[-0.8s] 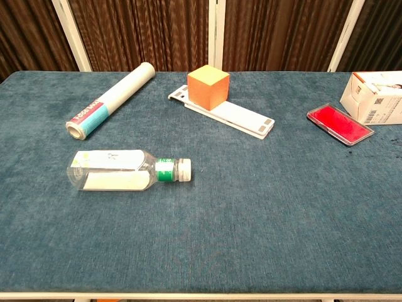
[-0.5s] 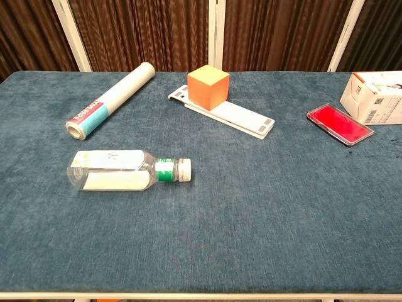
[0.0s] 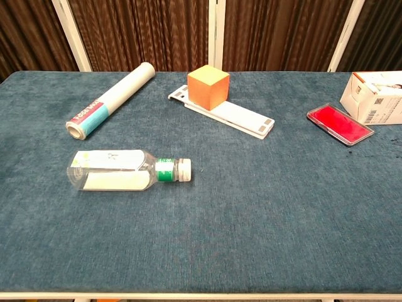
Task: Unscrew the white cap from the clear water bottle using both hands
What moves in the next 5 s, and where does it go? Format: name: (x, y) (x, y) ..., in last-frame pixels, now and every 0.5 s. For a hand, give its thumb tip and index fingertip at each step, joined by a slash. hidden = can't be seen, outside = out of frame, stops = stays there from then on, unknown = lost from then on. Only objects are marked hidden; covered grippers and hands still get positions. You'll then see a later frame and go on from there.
clear water bottle: (123, 171) (123, 171) (123, 171) (127, 170) (137, 157) (165, 126) (188, 105) (189, 96) (194, 94) stops
white bottle cap: (187, 170) (187, 170) (187, 170) (190, 171) (201, 153) (233, 108) (258, 75) (258, 59) (265, 57) (265, 61) (267, 54)
left robot hand: outside (48, 161)/(82, 110) (89, 191)/(118, 142) (106, 188)/(126, 151) (123, 175)/(137, 144) (147, 149)/(159, 117) (169, 129)/(178, 102) (173, 120)/(180, 100) (177, 120)/(183, 98) (175, 123)/(183, 101) (178, 121)/(186, 100)
right robot hand: outside outside outside outside outside outside (340, 63)/(288, 23) (320, 66)/(271, 40) (308, 70)/(260, 42) (303, 73)/(253, 45) (305, 66)/(255, 39)

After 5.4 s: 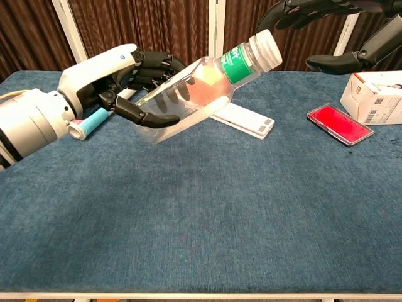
clear water bottle: (197, 93) (195, 94) (195, 90) (194, 86) (195, 83) (194, 82) (192, 80) (189, 88) (165, 118) (133, 150) (132, 150)
white bottle cap: (269, 49) (267, 51) (264, 41) (264, 31) (264, 28) (263, 26) (263, 21) (278, 14) (306, 39) (326, 90) (285, 149)
left robot hand: (180, 119)/(188, 99) (178, 120)/(187, 101) (179, 117)/(187, 100) (179, 113)/(188, 98) (180, 112)/(188, 97) (180, 111)/(188, 96) (178, 109)/(186, 96) (172, 115)/(180, 100) (147, 136)/(157, 115) (111, 154)/(123, 123) (73, 134)/(86, 97)
right robot hand: (306, 61)/(256, 34) (304, 58)/(252, 32) (303, 45)/(253, 12) (293, 41)/(251, 5) (282, 42)/(248, 9) (274, 39)/(247, 13) (272, 35)/(249, 11) (286, 26)/(266, 3) (315, 50)/(295, 29) (334, 100)/(314, 80) (311, 146)/(288, 128)

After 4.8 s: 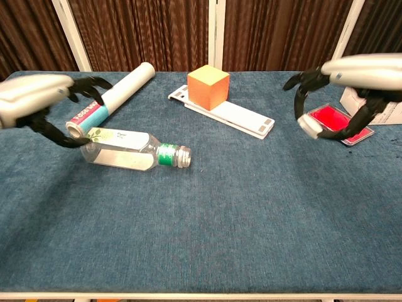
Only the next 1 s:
white bottle cap: (310, 126) (248, 183) (236, 181)
left robot hand: (90, 140)/(103, 104) (49, 123)/(60, 86) outside
right robot hand: (318, 135)/(298, 119) (300, 162)/(271, 142) (369, 34)/(345, 0)

